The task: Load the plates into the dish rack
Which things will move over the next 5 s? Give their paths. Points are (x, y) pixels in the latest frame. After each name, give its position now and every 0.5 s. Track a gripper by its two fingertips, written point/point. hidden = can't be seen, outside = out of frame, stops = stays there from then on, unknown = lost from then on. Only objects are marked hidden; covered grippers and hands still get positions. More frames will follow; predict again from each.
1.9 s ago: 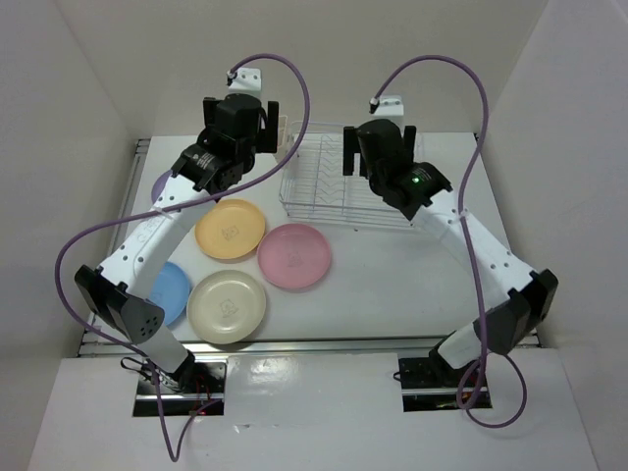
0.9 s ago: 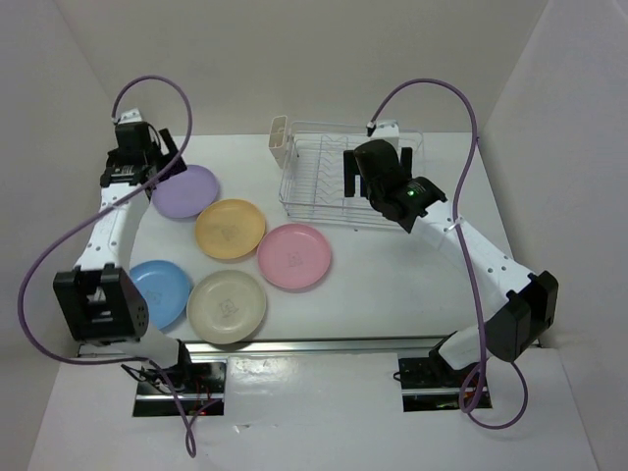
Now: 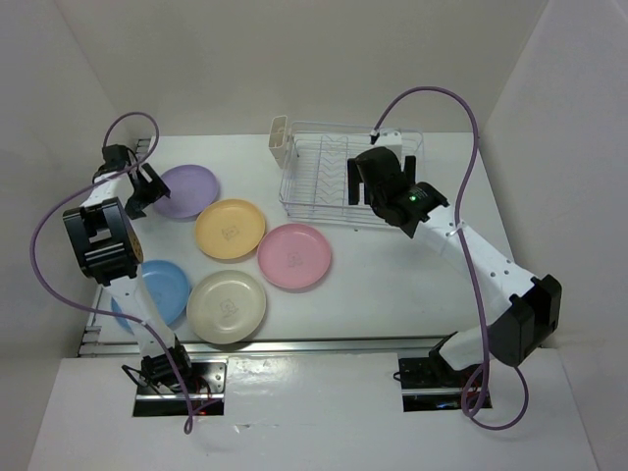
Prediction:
purple plate: (185, 191) (185, 191) (208, 185) (221, 164) (272, 124) (305, 96) (316, 105) (327, 115) (335, 121) (337, 138) (334, 139)
yellow-orange plate: (230, 229) (230, 229) (232, 234) (233, 242) stops
robot's left gripper: (146, 213)/(168, 197) (156, 209)/(171, 197) (181, 198)/(181, 198) (164, 135)/(164, 135) (263, 111)/(263, 111) (280, 66)/(280, 66) (311, 91)/(311, 91) (303, 95)/(303, 95) (311, 100)/(311, 100) (315, 120)/(321, 129) (288, 121)/(306, 141)
robot's right gripper: (359, 189)/(396, 187) (352, 187)/(389, 185) (351, 185)/(388, 183) (345, 188)/(381, 185) (341, 193)/(376, 189) (347, 202)/(383, 198) (352, 208)/(389, 203) (347, 208)/(382, 203) (345, 203)/(380, 198) (351, 212)/(386, 206) (346, 214)/(381, 208)

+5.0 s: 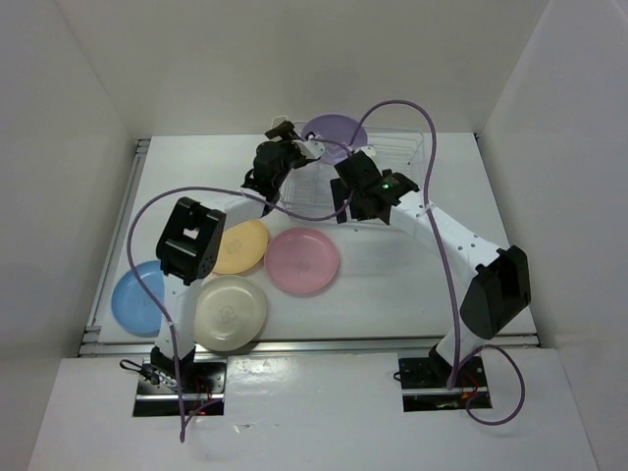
yellow-orange plate: (233, 242) (233, 242) (233, 242) (235, 239) (242, 217) (244, 167) (311, 93) (333, 113) (340, 119) (335, 133) (334, 143)
robot's left gripper: (288, 121)/(306, 141) (209, 136)/(237, 148) (187, 216)/(211, 218) (203, 222)/(218, 223) (218, 219)/(218, 219) (197, 149)/(197, 149) (274, 74)/(274, 74) (311, 96)/(311, 96) (317, 97)/(317, 97) (314, 111)/(314, 111) (310, 124)/(319, 139)
robot's right gripper: (346, 214)/(381, 208) (348, 220)/(381, 211) (346, 217)/(380, 208) (348, 216)/(383, 208) (348, 217)/(382, 208) (346, 217)/(379, 209) (342, 216)/(376, 208) (362, 208)/(399, 202) (395, 169)/(439, 171) (387, 176)/(429, 174) (384, 178)/(425, 174)

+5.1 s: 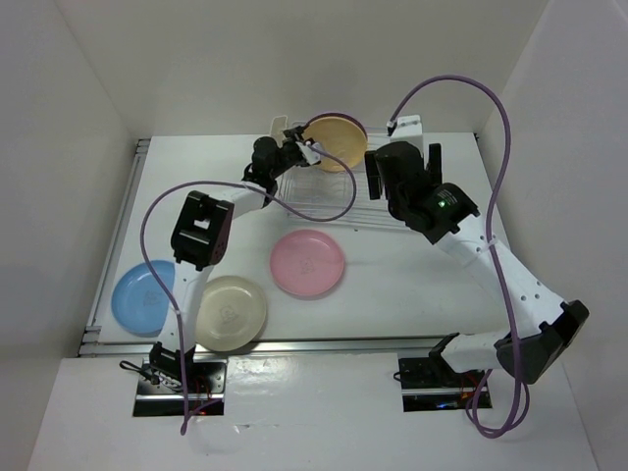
pink plate: (307, 263) (307, 263) (307, 263) (308, 263) (312, 261) (313, 236) (323, 143) (327, 119) (332, 141) (333, 152) (333, 159)
robot's left gripper: (310, 126)/(321, 144) (286, 125)/(303, 144) (268, 211)/(283, 219) (271, 256)/(285, 259) (287, 247)/(287, 247) (289, 219)/(289, 219) (291, 122)/(291, 122) (293, 93)/(293, 93) (308, 124)/(308, 124) (306, 133)/(317, 150) (280, 126)/(297, 146)
robot's right gripper: (383, 178)/(424, 174) (373, 195)/(411, 189) (362, 192)/(399, 184) (369, 191)/(408, 185) (371, 193)/(410, 188) (371, 193)/(409, 188) (368, 194)/(406, 188) (375, 194)/(414, 189) (373, 192)/(411, 186) (371, 193)/(409, 185) (368, 197)/(405, 189)

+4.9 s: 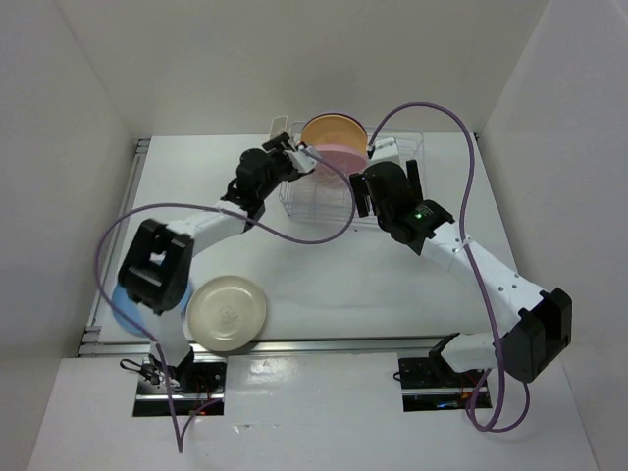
cream plate: (227, 313) (227, 313) (227, 313) (227, 313) (228, 311) (265, 291) (263, 283) (266, 281) (267, 263) (260, 198) (280, 141)
robot's left gripper: (288, 134)/(303, 153) (240, 154)/(263, 173) (212, 255)/(233, 271) (222, 273)/(238, 291) (230, 271)/(244, 286) (248, 265)/(248, 265) (245, 259)/(248, 262) (246, 258)/(250, 261) (253, 252)/(253, 252) (233, 165)/(233, 165) (254, 106)/(254, 106)

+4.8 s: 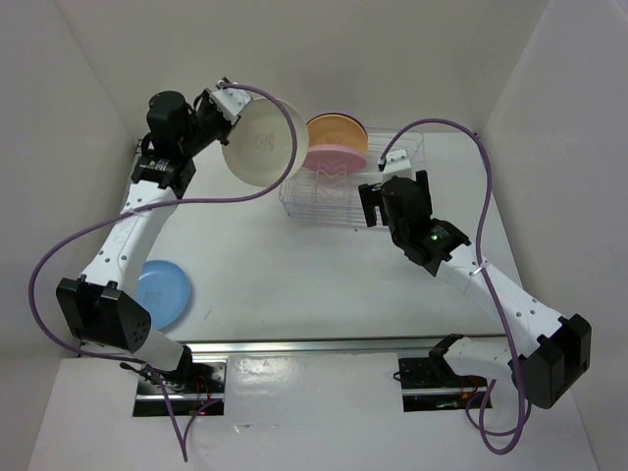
cream plate: (265, 142) (309, 139) (335, 126) (342, 119) (342, 115) (335, 126) (335, 140) (337, 146) (336, 146) (336, 154) (335, 162)
robot's left gripper: (244, 106)/(244, 106) (302, 124)/(302, 124) (319, 90)/(319, 90) (332, 99)/(332, 99) (331, 96)/(331, 96) (316, 93)/(316, 93) (324, 122)/(324, 122) (326, 124)/(326, 124) (325, 122)/(325, 122) (327, 123)/(327, 123) (331, 144)/(331, 146)
robot's right gripper: (375, 203)/(412, 194) (376, 204)/(413, 196) (381, 208)/(418, 201) (386, 219)/(422, 211) (380, 223)/(415, 215) (379, 229)/(413, 222) (382, 235)/(417, 229) (383, 240)/(418, 233) stops

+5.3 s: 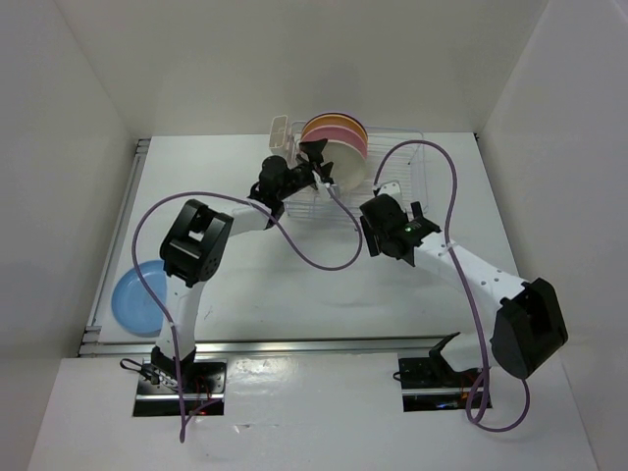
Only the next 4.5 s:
blue plate: (151, 297) (151, 297) (151, 297) (151, 297) (152, 292) (181, 251) (233, 186) (233, 184) (233, 184) (241, 179)
robot's left gripper: (327, 140)/(333, 162) (294, 113)/(315, 140) (163, 243)/(192, 237) (137, 272)/(164, 258) (134, 277)/(160, 261) (169, 236)/(192, 225) (228, 188)/(252, 183) (177, 180)/(203, 171) (196, 189)/(218, 180) (211, 184)/(211, 184)
robot's right gripper: (383, 243)/(417, 235) (384, 240)/(419, 234) (382, 230)/(418, 223) (388, 228)/(426, 222) (389, 228)/(427, 223) (388, 229)/(425, 224) (391, 230)/(428, 226) (385, 234)/(421, 228) (385, 230)/(421, 224) (383, 227)/(419, 221)

